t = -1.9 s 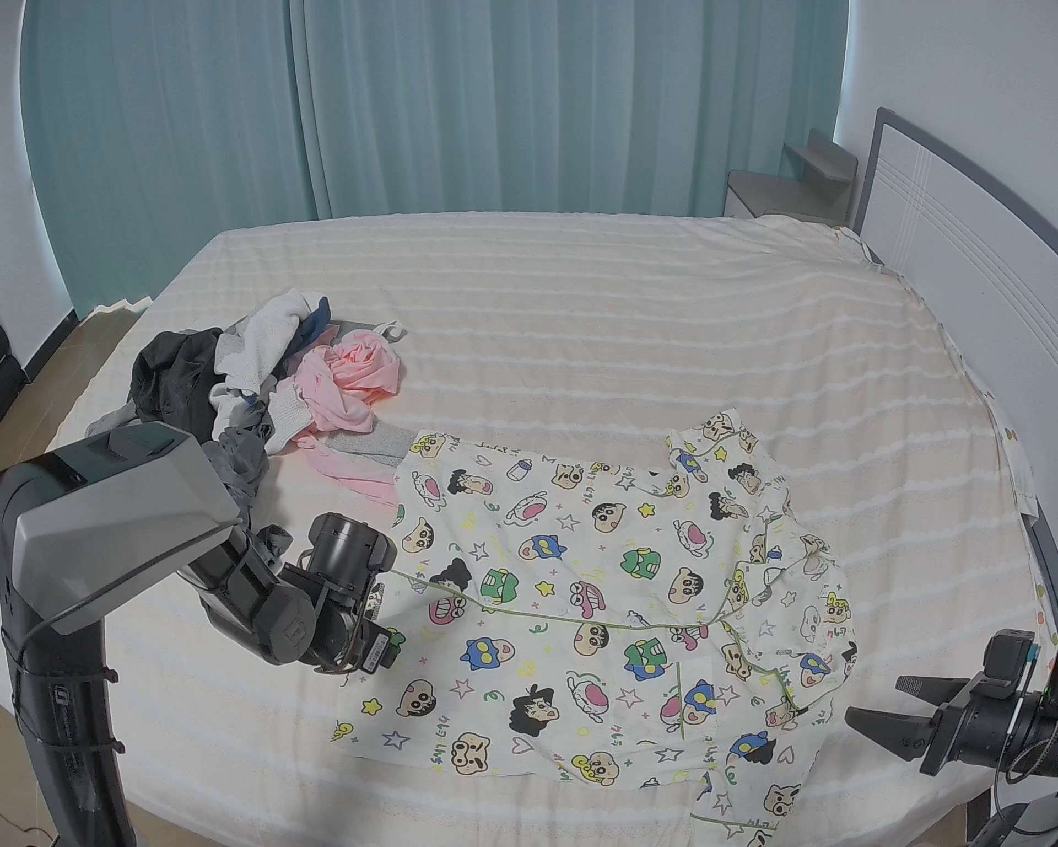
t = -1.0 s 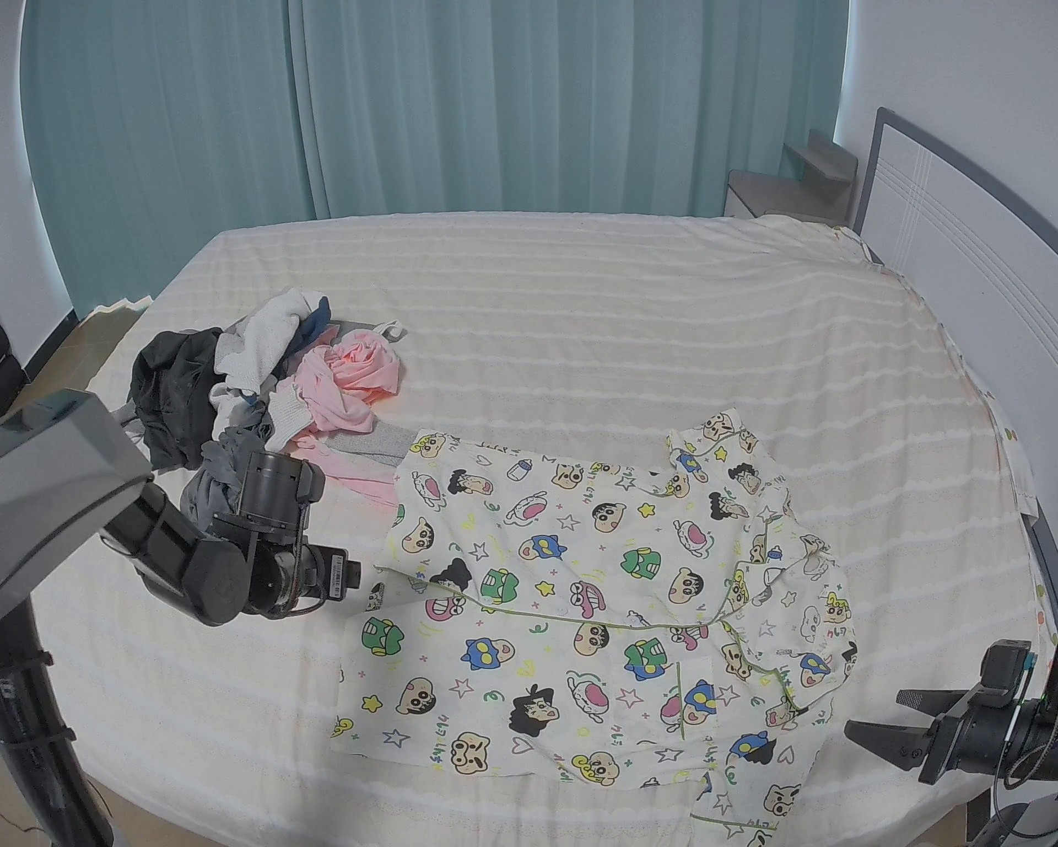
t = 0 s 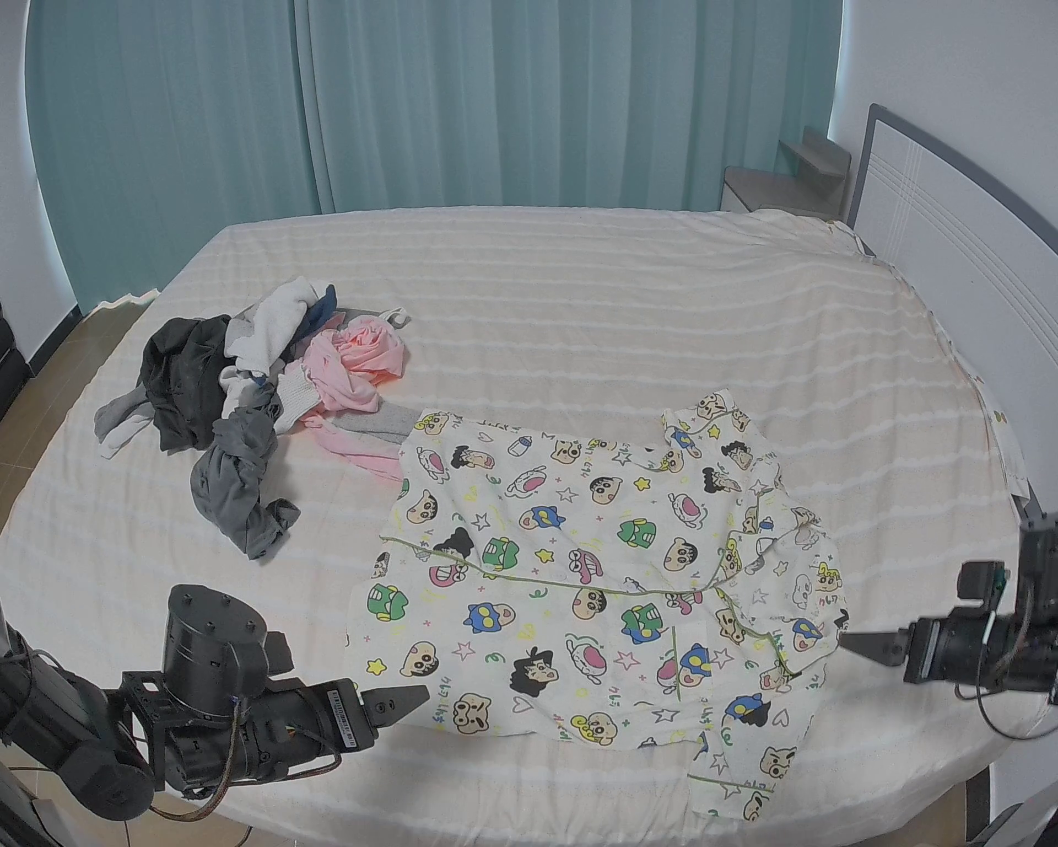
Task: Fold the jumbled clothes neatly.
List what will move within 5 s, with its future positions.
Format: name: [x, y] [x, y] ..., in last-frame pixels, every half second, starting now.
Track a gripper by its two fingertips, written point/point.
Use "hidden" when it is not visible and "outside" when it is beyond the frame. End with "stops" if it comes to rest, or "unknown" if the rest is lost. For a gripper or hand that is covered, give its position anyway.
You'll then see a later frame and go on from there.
white cartoon-print pajama shirt: [607, 582] [605, 553] [606, 549] [607, 548] stops
robot's left gripper: [342, 709]/[420, 692] [357, 706]/[431, 681] [362, 705]/[433, 677] [364, 706]/[435, 678] [363, 707]/[435, 680] [363, 707]/[434, 680] [369, 705]/[439, 675] [378, 707]/[441, 669] [386, 697]/[443, 649] [369, 680]/[426, 634] [383, 660]/[399, 647]
robot's right gripper: [845, 629]/[900, 625] [816, 495]/[869, 512] [791, 515]/[842, 533] [795, 525]/[825, 537] [816, 514]/[818, 515] [839, 491]/[841, 492] [824, 487]/[862, 505] [839, 486]/[887, 511] [832, 557]/[882, 576] [833, 578]/[884, 593] [823, 623]/[876, 625]

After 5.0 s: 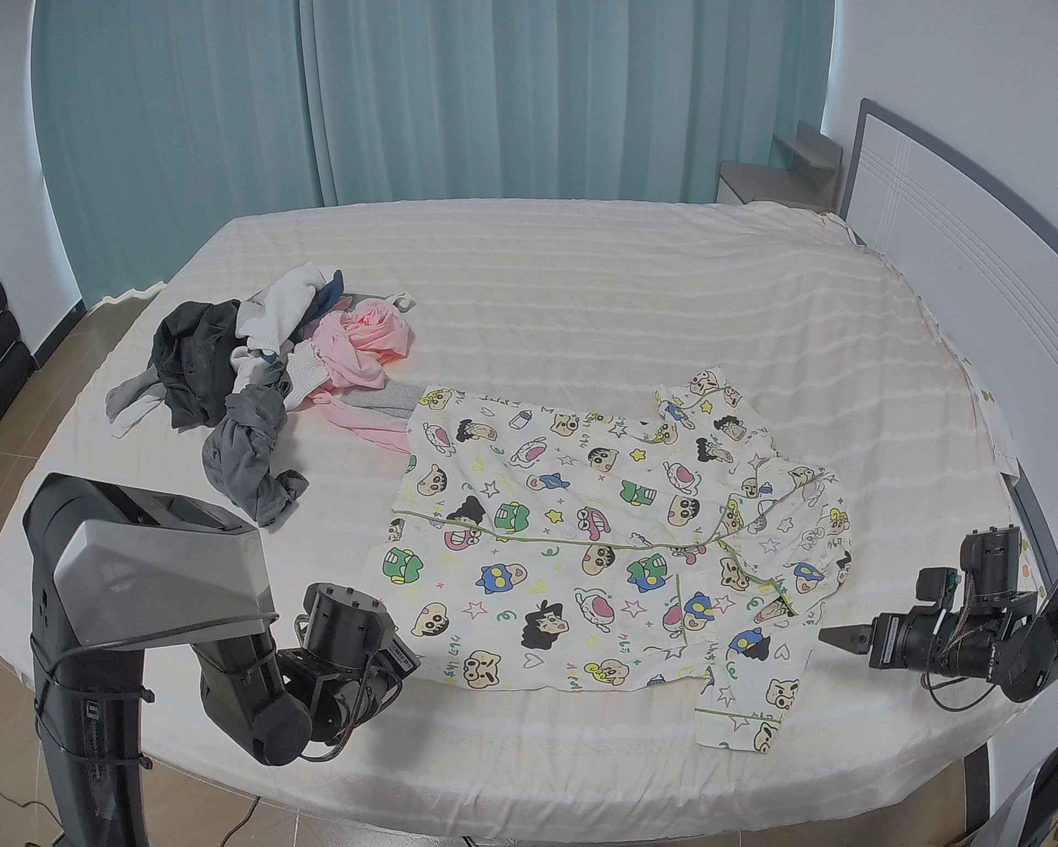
white cartoon-print pajama shirt: [613, 544] [613, 541] [613, 543] [613, 545] [613, 548] [613, 556] [613, 565] [613, 577] stops
robot's left gripper: [383, 660]/[399, 647] [365, 632]/[367, 629] [364, 635]/[366, 633] [364, 636]/[366, 634] [365, 652]/[367, 650] [365, 680]/[368, 678] [359, 703]/[362, 701] [355, 718]/[358, 717] [357, 725]/[360, 724] [324, 736]/[394, 711] [319, 713]/[391, 687]
robot's right gripper: [823, 623]/[876, 625] [778, 699]/[834, 687] [743, 710]/[799, 695] [752, 702]/[768, 698] [769, 714]/[772, 713] [786, 737]/[788, 736] [788, 748]/[791, 746] [794, 767]/[797, 766] [795, 771]/[798, 770] [769, 782]/[826, 752] [790, 724]/[849, 698]

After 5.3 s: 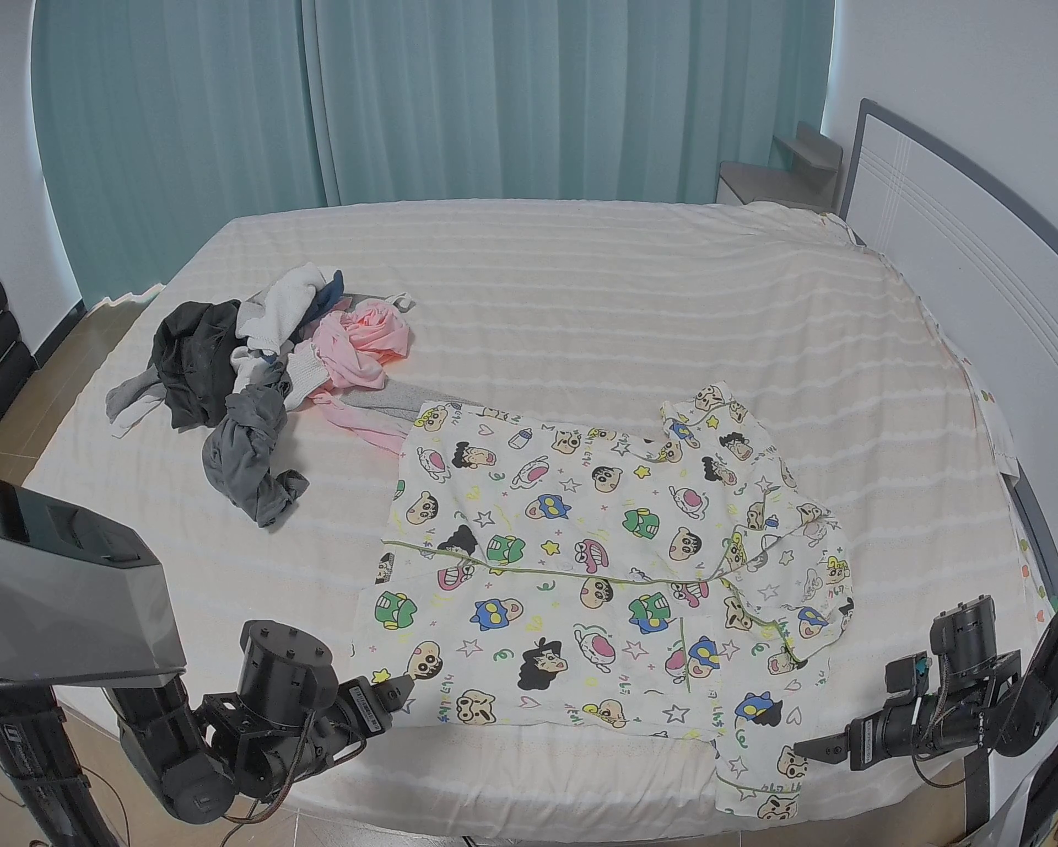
white cartoon-print pajama shirt: [613, 581] [609, 552] [605, 521] stops
robot's left gripper: [334, 708]/[405, 679] [348, 704]/[416, 669] [351, 689]/[407, 642] [352, 688]/[404, 637] [350, 687]/[401, 637] [350, 689]/[401, 639] [349, 689]/[401, 639] [349, 689]/[401, 639] [350, 692]/[403, 644] [360, 685]/[410, 635] [369, 664]/[413, 608]
robot's right gripper: [796, 739]/[856, 715] [789, 736]/[847, 714] [766, 698]/[824, 690] [744, 687]/[801, 681] [733, 687]/[789, 680] [724, 704]/[779, 693] [732, 692]/[786, 688] [720, 684]/[773, 684] [737, 692]/[742, 692] [751, 697]/[754, 697] [752, 688]/[755, 688]

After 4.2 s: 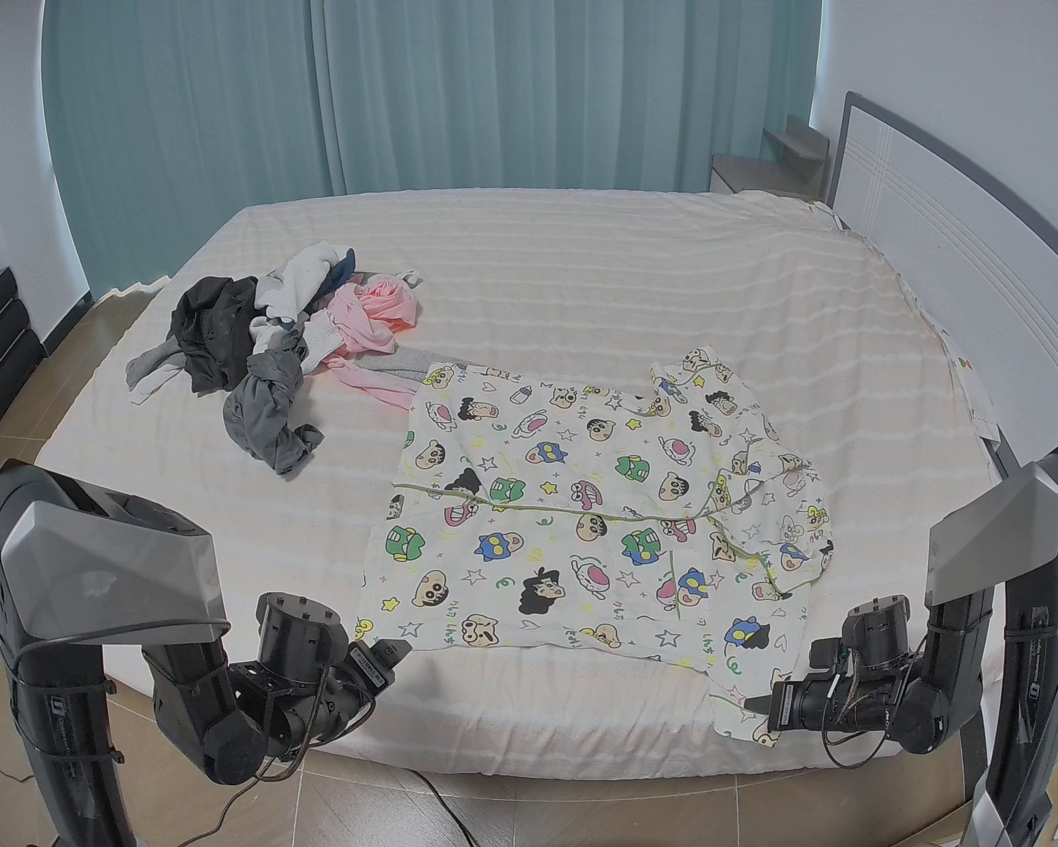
white cartoon-print pajama shirt: [605, 518] [605, 518] [605, 518] [605, 518] [605, 518] [607, 524] [610, 539] [614, 554] [617, 558] [618, 545] [617, 536]
robot's left gripper: [351, 693]/[404, 645] [368, 675]/[415, 621] [368, 659]/[414, 605] [371, 644]/[420, 595] [382, 637]/[426, 594] [399, 625]/[401, 622] [397, 601]/[400, 598] [392, 614]/[395, 611] [407, 624]/[410, 621] [400, 589]/[403, 586] [409, 559]/[412, 556]
robot's right gripper: [746, 696]/[749, 696] [751, 696]/[754, 696] [753, 684]/[756, 684] [754, 682]/[757, 682] [754, 683]/[757, 683] [757, 685]/[760, 685] [759, 688]/[762, 687] [764, 689]/[766, 689] [773, 686]/[776, 686] [774, 648]/[777, 648] [770, 613]/[773, 613]

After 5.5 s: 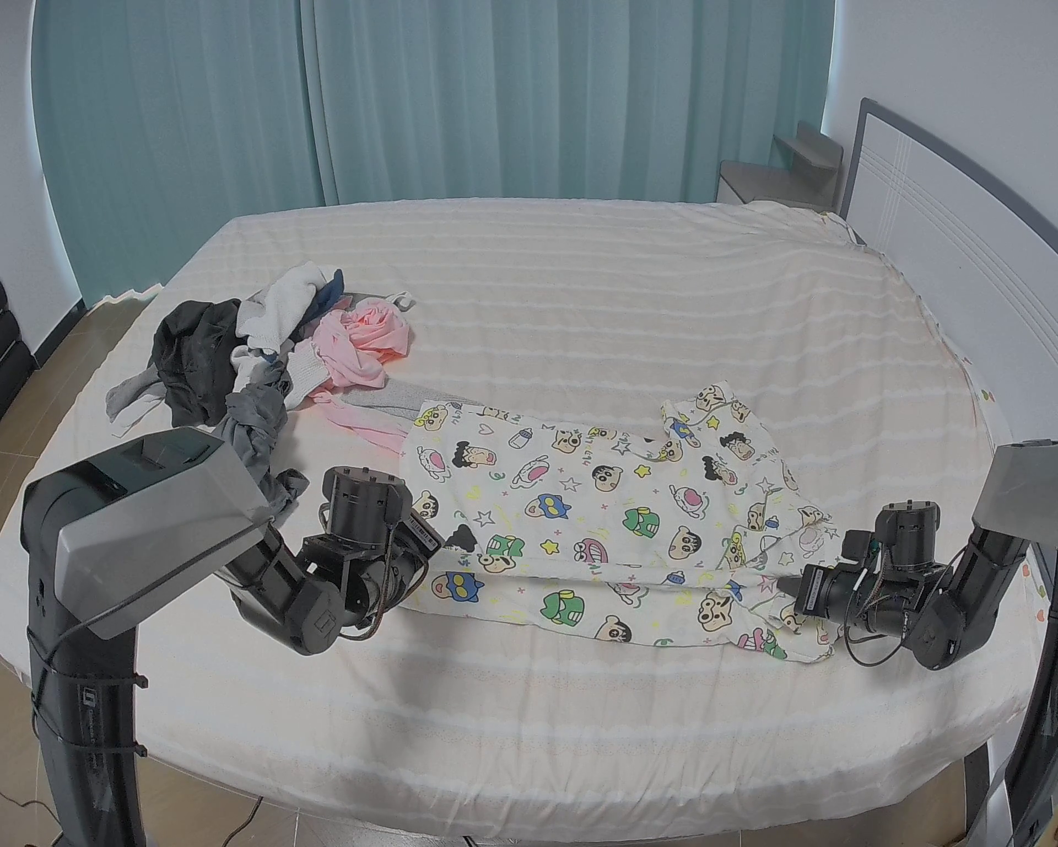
white cartoon-print pajama shirt: [615, 529] [615, 528] [615, 527] [615, 526] [614, 526] [613, 526] [613, 536] [615, 557] stops
robot's left gripper: [414, 540]/[416, 537] [420, 536]/[422, 533] [425, 539]/[427, 537] [414, 545]/[436, 525] [375, 547]/[426, 499] [337, 506]/[388, 452] [331, 561]/[372, 494] [315, 545]/[351, 471] stops
robot's right gripper: [780, 573]/[782, 574] [777, 562]/[780, 563] [776, 559]/[778, 560] [774, 558]/[781, 559] [758, 549]/[809, 560] [776, 557]/[826, 569] [799, 579]/[851, 592] [772, 597]/[832, 615] [760, 605]/[819, 632] [731, 601]/[791, 630] [746, 608]/[763, 617]

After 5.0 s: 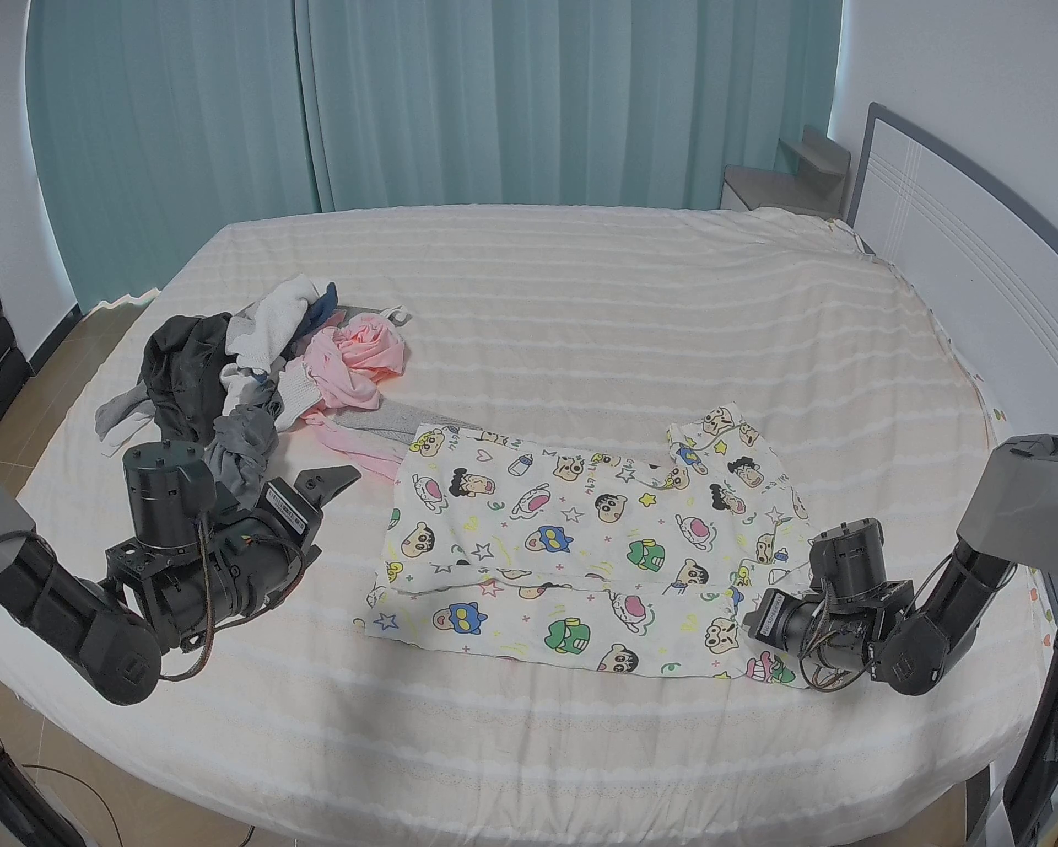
robot's right gripper: [746, 608]/[763, 617] [759, 624]/[762, 625] [758, 622]/[761, 623] [743, 640]/[747, 641] [704, 661]/[760, 676] [730, 653]/[804, 673] [762, 652]/[826, 652] [761, 657]/[819, 659] [773, 656]/[792, 657] [791, 645]/[794, 645] [818, 635]/[821, 634]

